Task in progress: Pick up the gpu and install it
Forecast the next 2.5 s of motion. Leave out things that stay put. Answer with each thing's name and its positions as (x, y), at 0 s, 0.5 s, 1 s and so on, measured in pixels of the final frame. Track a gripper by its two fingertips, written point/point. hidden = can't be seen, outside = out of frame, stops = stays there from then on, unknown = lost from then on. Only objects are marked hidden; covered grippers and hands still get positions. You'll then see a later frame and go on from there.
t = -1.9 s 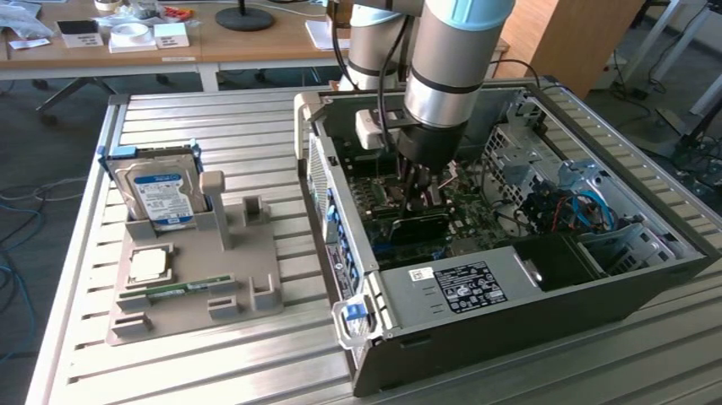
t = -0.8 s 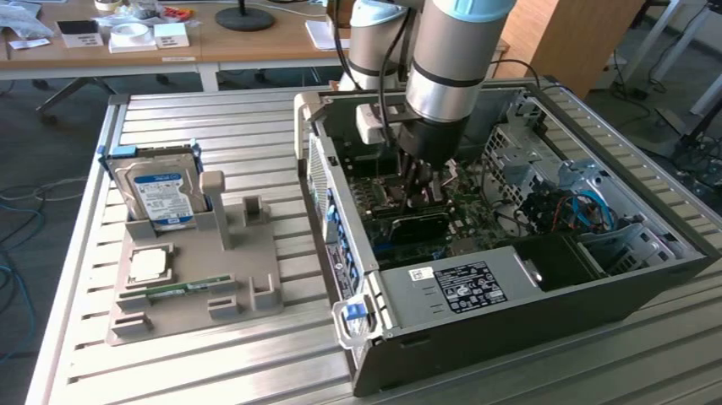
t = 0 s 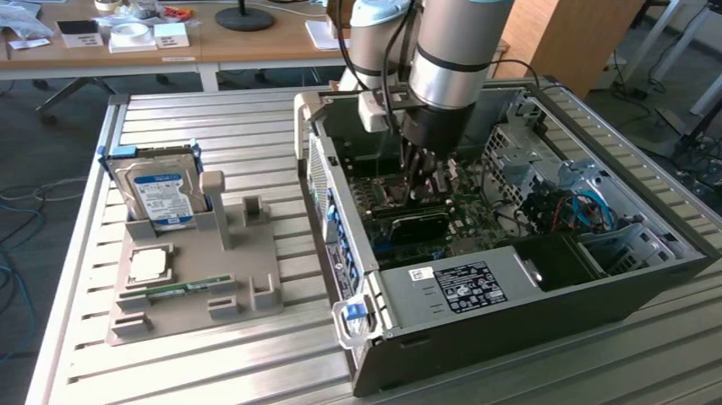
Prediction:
gripper: (410, 202)/(410, 202) (412, 196)/(412, 196) (414, 191)/(414, 191) (415, 187)/(415, 187) (417, 182)/(417, 183) (418, 179)/(418, 179)

